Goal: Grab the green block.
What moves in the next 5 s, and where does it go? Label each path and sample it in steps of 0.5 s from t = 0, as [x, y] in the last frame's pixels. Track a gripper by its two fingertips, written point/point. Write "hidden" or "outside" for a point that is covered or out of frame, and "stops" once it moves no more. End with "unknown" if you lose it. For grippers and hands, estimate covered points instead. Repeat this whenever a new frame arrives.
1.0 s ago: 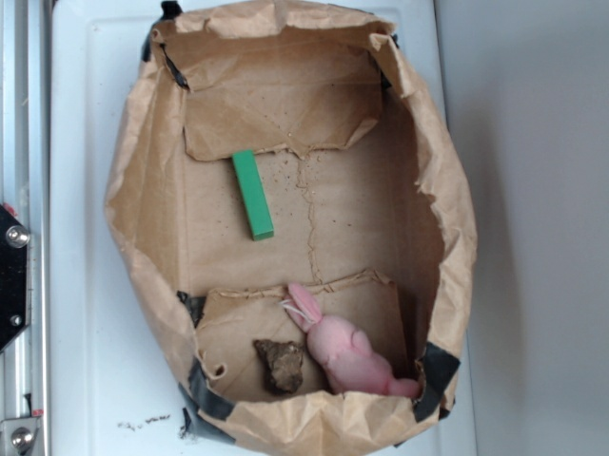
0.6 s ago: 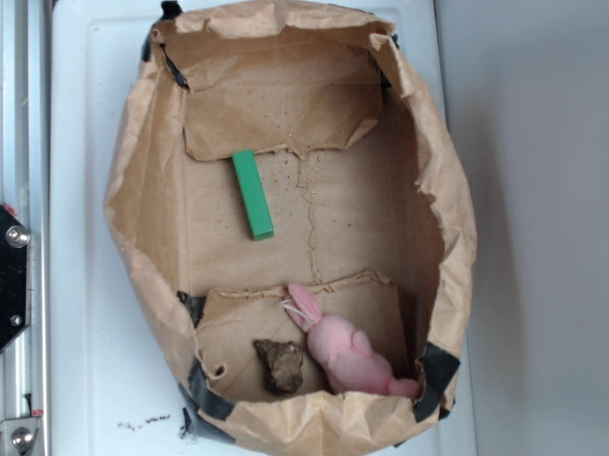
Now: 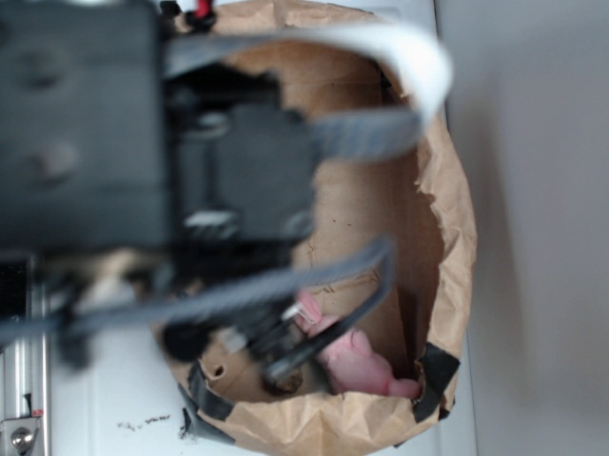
black robot gripper: [162, 199]/[249, 310] [209, 180]/[292, 252] [257, 160]/[335, 194] [249, 167]/[328, 199] [219, 192]/[302, 217] [217, 189]/[304, 209] [266, 179]/[351, 193] [265, 174]/[348, 184] [251, 160]/[331, 168] [243, 163]/[319, 171] [233, 174]/[302, 181]

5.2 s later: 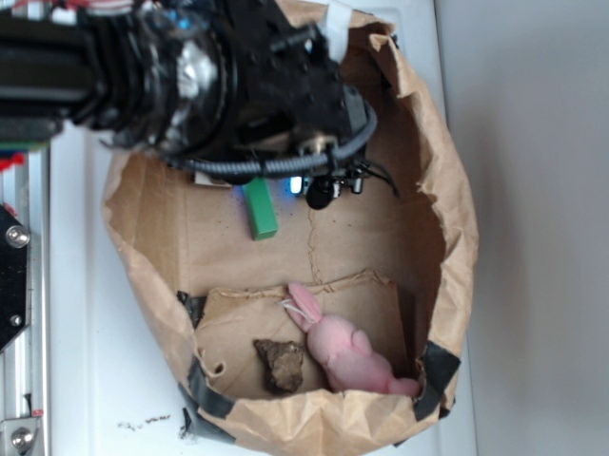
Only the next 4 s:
green block: [257, 195] [266, 195] [302, 201] [303, 190] [245, 183] [204, 189] [223, 187] [262, 189] [267, 190]
black robot gripper: [228, 179]/[295, 184] [251, 195]/[285, 197] [292, 193]/[315, 206] [295, 176]/[309, 200] [241, 167]/[245, 199] [203, 169]/[203, 208] [223, 166]/[224, 208] [262, 167]/[265, 211] [267, 168]/[270, 212]

